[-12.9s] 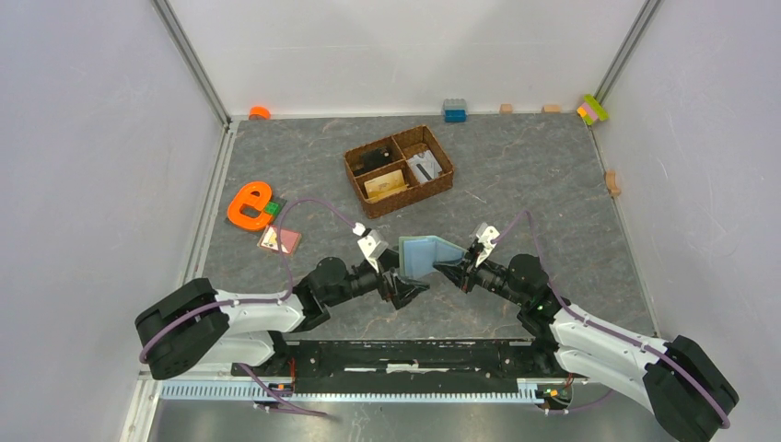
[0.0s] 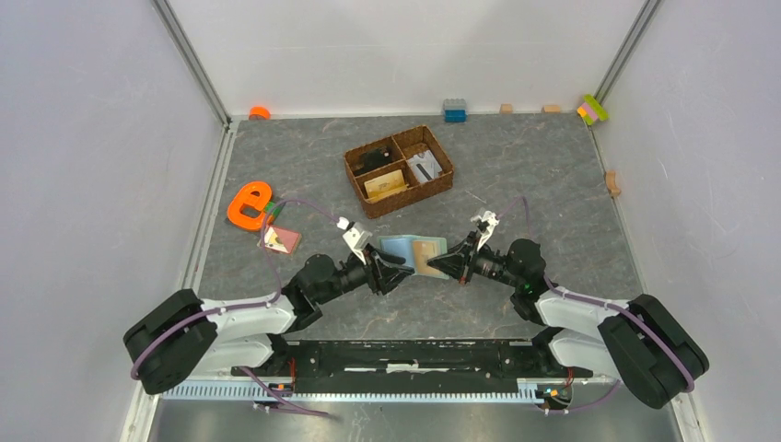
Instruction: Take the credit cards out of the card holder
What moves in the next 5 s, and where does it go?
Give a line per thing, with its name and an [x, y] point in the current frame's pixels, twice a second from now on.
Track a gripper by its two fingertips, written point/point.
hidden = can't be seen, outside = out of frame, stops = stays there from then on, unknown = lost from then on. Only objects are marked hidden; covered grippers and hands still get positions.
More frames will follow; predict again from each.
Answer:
robot's left gripper: [405, 259]/[413, 268] [416, 257]/[423, 266] [410, 255]/[414, 263] [380, 249]/[395, 263] [376, 253]/[394, 266] [389, 256]/[400, 271] [403, 265]/[404, 265] [398, 256]/[398, 256] [390, 254]/[390, 254] stops

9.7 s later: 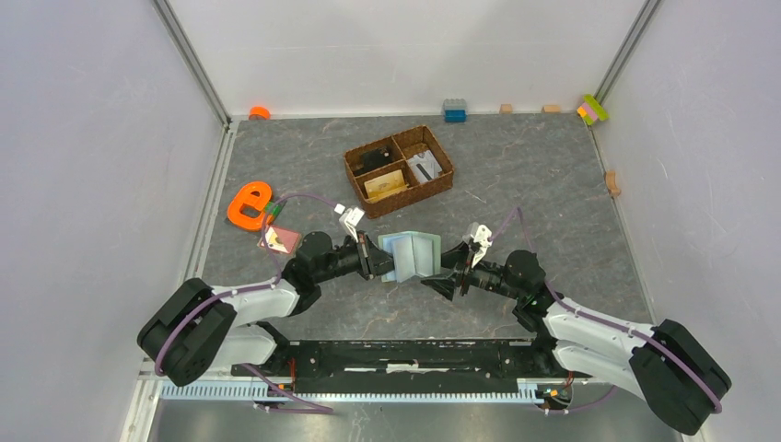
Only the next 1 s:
robot's right gripper: [421, 279]/[429, 260] [410, 284]/[422, 259] [399, 279]/[416, 254]

